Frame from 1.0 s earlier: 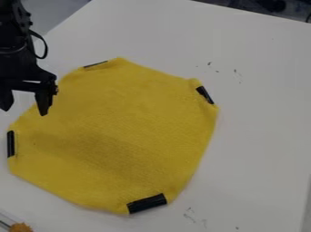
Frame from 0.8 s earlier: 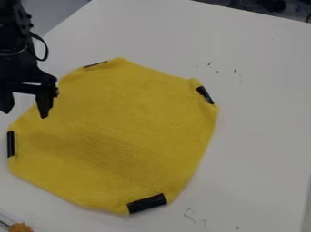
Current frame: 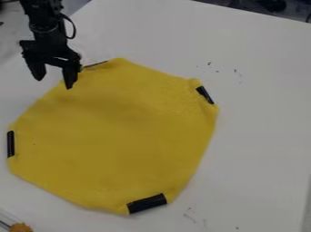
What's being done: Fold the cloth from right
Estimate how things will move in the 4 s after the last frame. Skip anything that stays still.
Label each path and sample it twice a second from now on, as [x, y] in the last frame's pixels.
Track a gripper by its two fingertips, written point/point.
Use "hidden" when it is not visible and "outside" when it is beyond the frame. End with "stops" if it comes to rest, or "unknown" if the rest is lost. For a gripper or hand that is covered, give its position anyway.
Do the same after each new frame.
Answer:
yellow cloth: [114, 136] [114, 136] [114, 136] [114, 135] [113, 135] [111, 135] [110, 141] [108, 147] [108, 151]
robot gripper: [39, 80]/[69, 88] [64, 59]/[89, 69] [74, 56]/[95, 67] [79, 59]/[95, 67] [84, 63]/[93, 67] [82, 66]/[88, 69] [84, 90]/[88, 92] [86, 119]/[91, 121] [87, 136]/[92, 138]

